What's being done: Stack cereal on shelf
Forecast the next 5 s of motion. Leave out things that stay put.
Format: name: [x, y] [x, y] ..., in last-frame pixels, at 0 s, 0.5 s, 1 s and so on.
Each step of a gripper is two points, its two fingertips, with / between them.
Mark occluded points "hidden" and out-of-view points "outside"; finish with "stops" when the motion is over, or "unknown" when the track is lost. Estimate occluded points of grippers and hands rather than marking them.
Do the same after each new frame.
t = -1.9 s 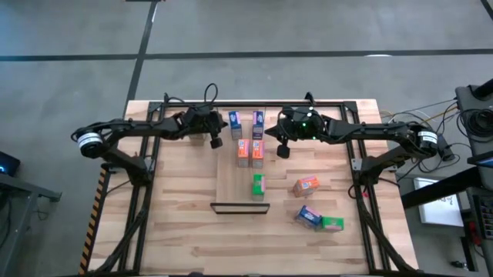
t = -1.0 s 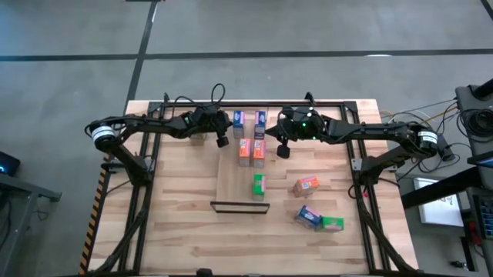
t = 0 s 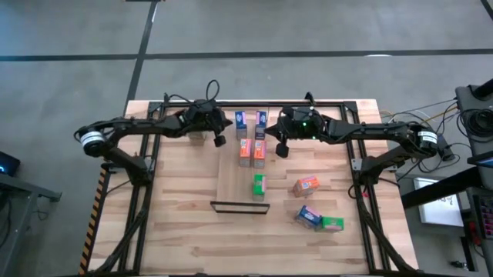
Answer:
robot's left gripper: [232, 123]/[232, 123] [221, 124]/[221, 124] [213, 123]/[213, 123] stops
robot's right gripper: [263, 130]/[263, 130] [258, 119]/[258, 119] [241, 109]/[241, 109] [232, 116]/[232, 116] [236, 116]/[236, 116] [237, 119]/[237, 118] stops

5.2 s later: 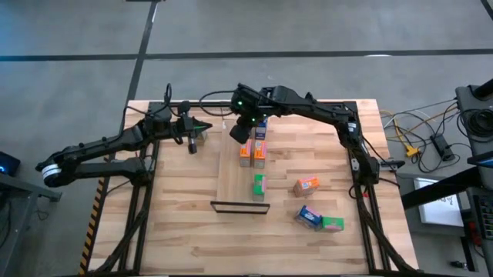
robot's right gripper: [239, 125]/[239, 125] [249, 153]/[249, 153] [265, 168]/[265, 168] [291, 170]/[292, 170] [302, 184]/[304, 176] [307, 191]/[308, 177] [308, 190]/[309, 176] [305, 191]/[305, 178] [301, 189]/[301, 180] stops

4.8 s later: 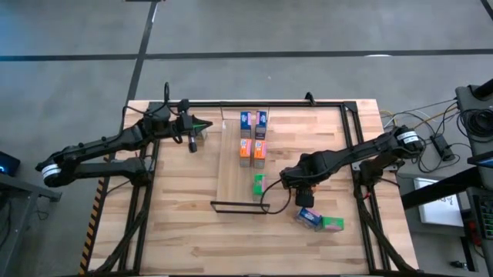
orange cereal box: [305, 186] [305, 183] [293, 162] [268, 142] [238, 153] [230, 167] [230, 172] stops
robot's left gripper: [212, 123]/[212, 123] [212, 123]/[212, 123] [212, 123]/[212, 123] [212, 123]/[212, 123] [208, 121]/[208, 121] [202, 122]/[202, 122] [202, 123]/[202, 123] [202, 123]/[202, 123] [203, 125]/[203, 125] [205, 137]/[205, 137] [207, 150]/[207, 150]
robot's right gripper: [299, 191]/[301, 181] [299, 188]/[300, 181] [292, 159]/[296, 153] [274, 142]/[278, 136] [242, 154]/[245, 147] [230, 169]/[231, 162] [230, 174]/[231, 167] [230, 178]/[231, 166] [232, 173]/[233, 162] [245, 169]/[245, 168] [254, 167]/[254, 167]

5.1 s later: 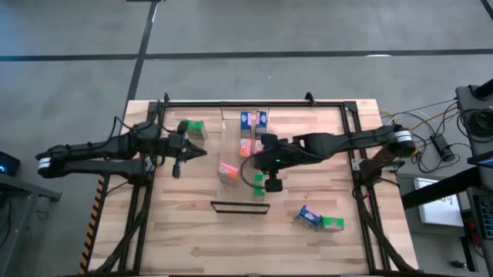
orange cereal box: [229, 174] [229, 174] [229, 174] [229, 173] [228, 173] [226, 172] [226, 172] [226, 172] [227, 172] [227, 167] [227, 163]
robot's left gripper: [207, 153]/[207, 153] [209, 167]/[209, 167] [211, 177]/[211, 177] [217, 176]/[217, 176] [219, 168]/[219, 168] [217, 162]/[217, 162] [218, 174]/[218, 174] [226, 168]/[226, 168] [231, 167]/[231, 167] [230, 162]/[230, 162] [231, 159]/[231, 159]
robot's right gripper: [254, 167]/[254, 167] [244, 168]/[244, 168] [242, 166]/[242, 166] [242, 166]/[242, 166] stops

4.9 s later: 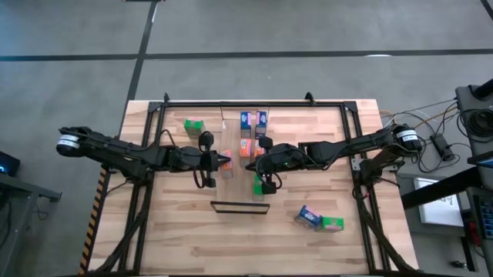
orange cereal box: [227, 164] [227, 160] [227, 156] stops
robot's left gripper: [230, 159]/[230, 159] [231, 154]/[231, 154] [231, 149]/[231, 149] [231, 148]/[231, 148] [229, 147]/[229, 147] [224, 154]/[224, 154] [220, 156]/[220, 156] stops
robot's right gripper: [245, 168]/[245, 168] [245, 168]/[245, 168] [245, 168]/[245, 168] [245, 168]/[245, 168] [245, 168]/[245, 168] [254, 170]/[254, 170] [287, 201]/[287, 201] [305, 215]/[306, 214] [304, 216]/[312, 208] [306, 221]/[314, 212] [305, 223]/[312, 213]

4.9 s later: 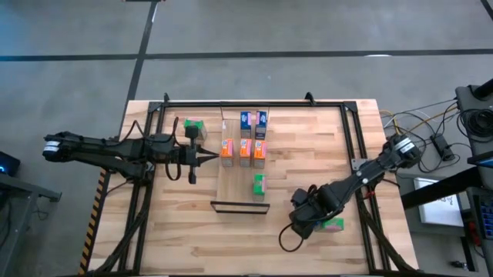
blue cereal box: [308, 218] [308, 218] [308, 218] [297, 186] [280, 147] [255, 111] [239, 105] [228, 112] [226, 118] [225, 121] [230, 123]
robot's left gripper: [219, 155]/[219, 155] [219, 155]/[219, 155] [218, 155]/[218, 155] [217, 152]/[217, 152] [217, 145]/[217, 145] [213, 129]/[213, 129] [210, 123]/[210, 123] [207, 117]/[207, 117] [207, 117]/[207, 117] [211, 120]/[211, 120] [217, 123]/[217, 123]
robot's right gripper: [305, 223]/[312, 213] [305, 223]/[310, 215] [305, 223]/[309, 217] [306, 206]/[311, 200] [287, 154]/[292, 148] [262, 113]/[267, 107] [249, 106]/[253, 100] [237, 112]/[241, 107] [234, 119]/[237, 114] [233, 123]/[236, 117] [233, 124]/[236, 117]

